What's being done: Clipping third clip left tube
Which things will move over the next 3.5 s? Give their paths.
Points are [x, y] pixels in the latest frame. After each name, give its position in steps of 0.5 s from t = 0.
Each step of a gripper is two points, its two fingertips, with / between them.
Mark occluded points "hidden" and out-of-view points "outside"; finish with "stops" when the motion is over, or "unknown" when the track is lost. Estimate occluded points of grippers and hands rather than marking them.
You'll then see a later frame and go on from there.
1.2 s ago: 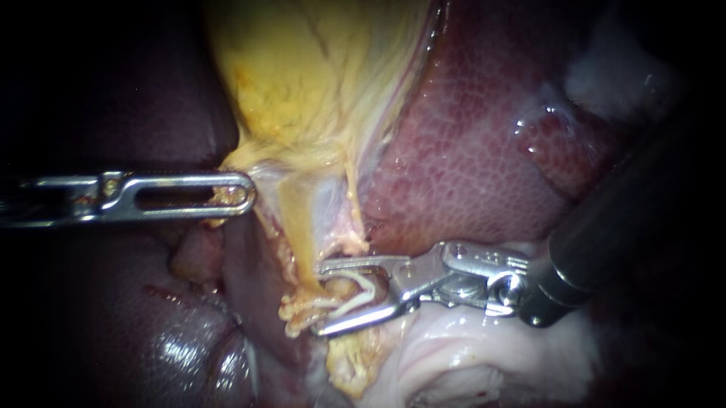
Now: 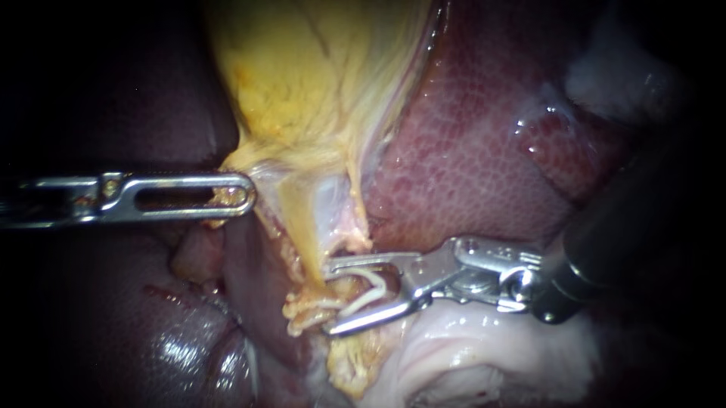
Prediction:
white surgical clip: [358, 290] [380, 279] [361, 281] [339, 287] [326, 293] [329, 284] [327, 279] [307, 272]
right gripper: [324, 265]/[329, 332] [339, 253]/[351, 320] [331, 254]/[332, 320] [309, 265]/[309, 328] [287, 276]/[299, 334] [286, 269]/[304, 324] [283, 264]/[300, 318] [262, 256]/[277, 309]

